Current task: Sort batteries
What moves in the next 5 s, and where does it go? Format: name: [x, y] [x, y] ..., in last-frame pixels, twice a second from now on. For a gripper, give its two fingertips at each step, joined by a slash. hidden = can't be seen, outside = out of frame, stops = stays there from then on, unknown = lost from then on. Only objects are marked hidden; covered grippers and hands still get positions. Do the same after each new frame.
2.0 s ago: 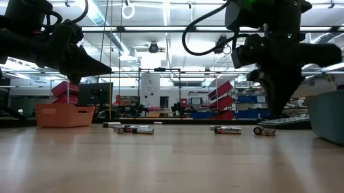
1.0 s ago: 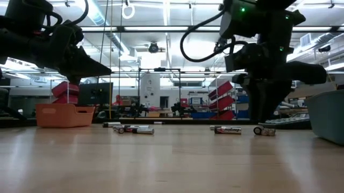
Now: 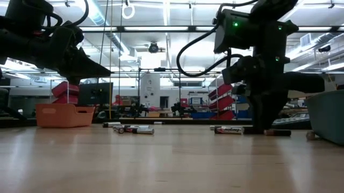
black and copper battery: [254, 130] [292, 92] hidden hidden hidden hidden hidden hidden hidden hidden hidden
black and copper battery: [315, 136] [315, 136] [314, 136] [312, 136] [309, 136] [309, 136] [309, 136] [302, 135] [297, 131] [300, 107] [341, 71]
teal plastic basket: [329, 117] [329, 117] [329, 117] [329, 117] [332, 117] [341, 117] [340, 116] [342, 115] [342, 114] [342, 108] [342, 108]
robot's right gripper: [262, 136]/[260, 135] [276, 96]/[275, 97] [343, 75]/[335, 79] [258, 69]/[255, 73] [314, 123]/[312, 124] [332, 120]/[330, 120] [308, 120]/[297, 119] [316, 138]/[304, 135] [308, 140]/[302, 139] [296, 109]/[295, 109] outside

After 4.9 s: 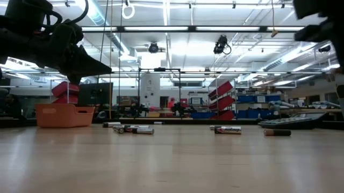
black and copper battery: [277, 132] [277, 132] [277, 132] [277, 132] [277, 132] [287, 96] hidden hidden hidden hidden hidden
robot's left gripper: [110, 71]/[110, 71] [111, 69]/[111, 69] [112, 66]/[112, 66] [111, 66]/[111, 66] [111, 67]/[111, 67] [111, 67]/[111, 67] [111, 67]/[111, 67] [111, 66]/[111, 66] [112, 64]/[112, 64] [115, 46]/[115, 46] [118, 47]/[118, 47]
robot's right gripper: outside outside [303, 85]/[297, 85] [293, 132]/[285, 130] [288, 139]/[284, 138] [277, 105]/[277, 105] outside outside [324, 64]/[319, 66] [229, 61]/[228, 62] [180, 82]/[181, 82]

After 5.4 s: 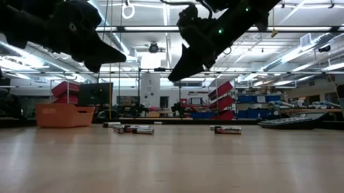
silver and black battery: [139, 128] [139, 128] [139, 128] [139, 128] [139, 128] [139, 128] [139, 128] [140, 128] [144, 127] [147, 127] [147, 126]
robot's left gripper: [125, 58]/[125, 58] [134, 80]/[134, 80] [142, 97]/[141, 97] [133, 113]/[132, 114] [135, 113]/[134, 114] [134, 120]/[133, 121] [135, 128]/[135, 130] [135, 129]/[134, 130] [144, 115]/[144, 116] [149, 107]/[149, 107] [149, 114]/[150, 115]
robot's right gripper: [170, 80]/[173, 80] [171, 59]/[173, 60] stops

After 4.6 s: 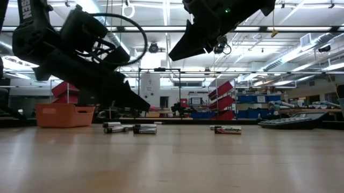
silver and black battery: [147, 127] [147, 126] [148, 126] [147, 126] [145, 126] [145, 125] [153, 124] [162, 125] [162, 125] [163, 125] [153, 111]
silver and black battery: [129, 128] [128, 127] [127, 127] [126, 127] [125, 127] [122, 127] [109, 126] [80, 126] [56, 127] [38, 127] [34, 127]
silver and black battery: [121, 127] [121, 127] [121, 127] [121, 127] [121, 127] [118, 127] [108, 126] [87, 126] [77, 126] stops
robot's left gripper: [148, 106]/[148, 106] [149, 115]/[149, 117] [142, 126]/[142, 127] [141, 126]/[142, 127] [140, 126]/[142, 127] [139, 127]/[140, 127] [141, 126]/[141, 126] [152, 112]/[153, 112] [163, 116]/[164, 118] [163, 134]/[165, 135] [164, 127]/[164, 127]
robot's right gripper: [170, 57]/[173, 59] [170, 57]/[173, 59] [170, 57]/[173, 59] [170, 55]/[173, 57] [170, 54]/[172, 57] [170, 54]/[172, 57] [170, 54]/[173, 57] [173, 63]/[176, 65] [172, 70]/[175, 71] stops

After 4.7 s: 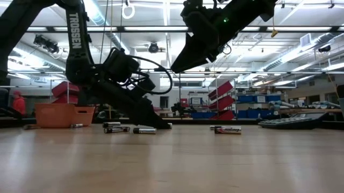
silver and black battery: [163, 125] [145, 98] [134, 81] hidden hidden hidden hidden hidden hidden hidden hidden
silver and black battery: [32, 127] [35, 127] [38, 127] stops
robot's left gripper: [162, 135]/[162, 135] [158, 108]/[158, 108] [101, 84]/[102, 84] [77, 89]/[81, 89] [76, 91]/[84, 91] [90, 62]/[96, 55] [14, 93]/[24, 91] [25, 100]/[37, 103] [29, 116]/[42, 119] [31, 125]/[43, 128] [34, 129]/[44, 130]

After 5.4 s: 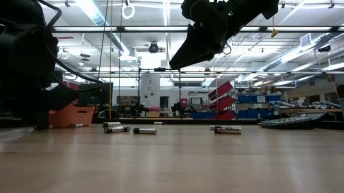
silver and black battery: [44, 127] [41, 121] [54, 69] [59, 86] [61, 99] hidden hidden hidden hidden hidden hidden
robot's left gripper: [39, 130]/[41, 130] [39, 120]/[40, 120] [58, 67]/[59, 68] [59, 90]/[60, 91] [61, 97]/[65, 98] [109, 74]/[114, 72] [119, 102]/[121, 103] [113, 113]/[116, 114] [111, 115]/[115, 116] [108, 126]/[113, 128] [110, 130]/[111, 131]

